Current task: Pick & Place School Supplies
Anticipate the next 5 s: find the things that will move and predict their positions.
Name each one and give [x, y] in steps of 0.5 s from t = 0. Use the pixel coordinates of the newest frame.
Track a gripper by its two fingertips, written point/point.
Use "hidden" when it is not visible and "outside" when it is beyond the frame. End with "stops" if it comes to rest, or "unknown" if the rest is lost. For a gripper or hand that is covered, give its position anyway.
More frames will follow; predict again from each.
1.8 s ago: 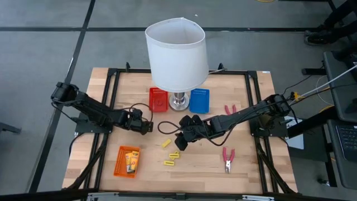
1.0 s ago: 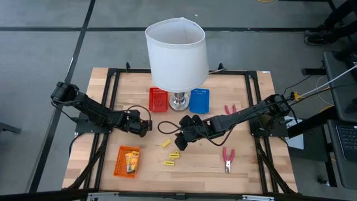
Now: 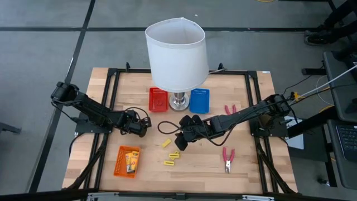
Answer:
yellow glue stick: hidden hidden [148, 132] [135, 147] [124, 159] [125, 160] [125, 161] stops
robot's left gripper: [139, 128]/[145, 126] [145, 131]/[145, 131] [147, 139]/[148, 139] [126, 160]/[126, 161] [120, 160]/[120, 161] [122, 161]/[123, 161] [123, 166]/[124, 166] [122, 166]/[125, 167] [132, 157]/[134, 158] [141, 140]/[142, 143] [143, 120]/[144, 124]
robot's right gripper: [176, 134]/[180, 129] [176, 134]/[180, 129] [175, 134]/[180, 129] [175, 133]/[179, 128] [175, 132]/[180, 127] [175, 132]/[180, 128] [175, 134]/[180, 129] [175, 134]/[180, 129] [175, 133]/[180, 129] [184, 130]/[187, 123] [199, 114]/[202, 107]

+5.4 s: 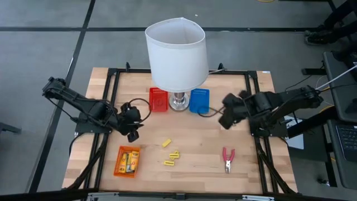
pink-handled pliers: [231, 114] [231, 114] [231, 114] [231, 114] [223, 118] [205, 127] [189, 134] [182, 135] [180, 135] [177, 135] [176, 134]
robot's left gripper: [142, 121]/[143, 125] [142, 120]/[144, 123] [144, 123]/[145, 126] [145, 124]/[146, 127] [145, 124]/[146, 128] [156, 128]/[156, 132] [166, 117]/[163, 124] [173, 125]/[169, 132] [174, 124]/[170, 131] [174, 121]/[170, 128] [173, 125]/[171, 128]
robot's right gripper: [223, 111]/[228, 106] [233, 117]/[238, 114] [226, 113]/[232, 108] [225, 116]/[230, 113] [220, 120]/[220, 120] [202, 135]/[202, 135] [185, 138]/[185, 138] [178, 139]/[178, 138] [177, 137]/[177, 136] [174, 138]/[174, 138] [173, 137]/[173, 136]

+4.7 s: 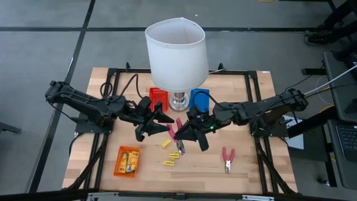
pink-handled pliers: [176, 135] [176, 133] [168, 131] [155, 117] [142, 103] [151, 99] [157, 99] [158, 99] [160, 98] stops
robot's left gripper: [174, 122]/[170, 129] [171, 127]/[170, 128] [167, 130]/[166, 131] [151, 107]/[151, 108] [141, 94]/[142, 94] [151, 91]/[151, 91] [158, 92]/[158, 92] [160, 91]/[160, 91] [159, 90]/[161, 89] [159, 91]/[160, 91] [151, 81]/[151, 83]
robot's right gripper: [174, 137]/[173, 137] [173, 137]/[173, 136] [177, 147]/[175, 141] [186, 154]/[188, 149] [189, 157]/[192, 151] [192, 159]/[195, 153] [194, 156]/[197, 151] [196, 152]/[199, 147] [196, 150]/[200, 146] [196, 150]/[200, 146] [211, 148]/[218, 145]

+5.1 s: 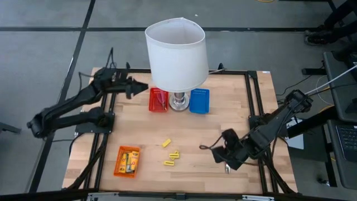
pink-handled pliers: [228, 159] [228, 159] [225, 159] [218, 161] [191, 163] [174, 154] [167, 149] [163, 145] [159, 145] [155, 143] [147, 122]
robot's left gripper: [148, 85]/[148, 87] [143, 94]/[142, 98] [145, 95]/[144, 99] [144, 103]/[144, 106] [152, 119]/[149, 123] [163, 127]/[155, 131] [165, 130]/[156, 135] [167, 131]/[159, 136] [166, 132]/[164, 134] [163, 131]/[162, 132] [146, 111]/[146, 112]
robot's right gripper: [218, 153]/[225, 151] [224, 158]/[231, 156] [223, 157]/[229, 155] [216, 159]/[217, 158] [187, 166]/[187, 165] [174, 152]/[172, 151] [165, 152]/[164, 151] [161, 147]/[161, 146] [160, 145]/[160, 144] [161, 146]/[159, 140] [172, 162]/[174, 156]

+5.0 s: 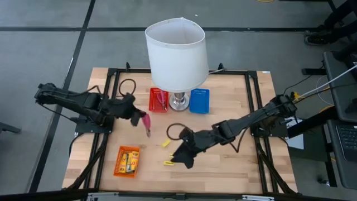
pink-handled pliers: [147, 123] [154, 101] [155, 99] stops
robot's left gripper: [146, 113]/[146, 114] [147, 94]/[148, 94] [152, 90]/[153, 90] [150, 90]/[154, 90] [155, 95]/[154, 99] [139, 122]/[138, 127] [141, 132]/[142, 139] [140, 135]/[141, 141] stops
robot's right gripper: [171, 161]/[173, 156] [179, 162]/[182, 156] [197, 157]/[201, 152] [204, 156]/[208, 152] [201, 159]/[205, 153] [189, 153]/[190, 148] [180, 156]/[179, 151] [177, 157]/[176, 151] [176, 159]/[175, 154] [176, 157]/[175, 152] [175, 155]/[175, 152]

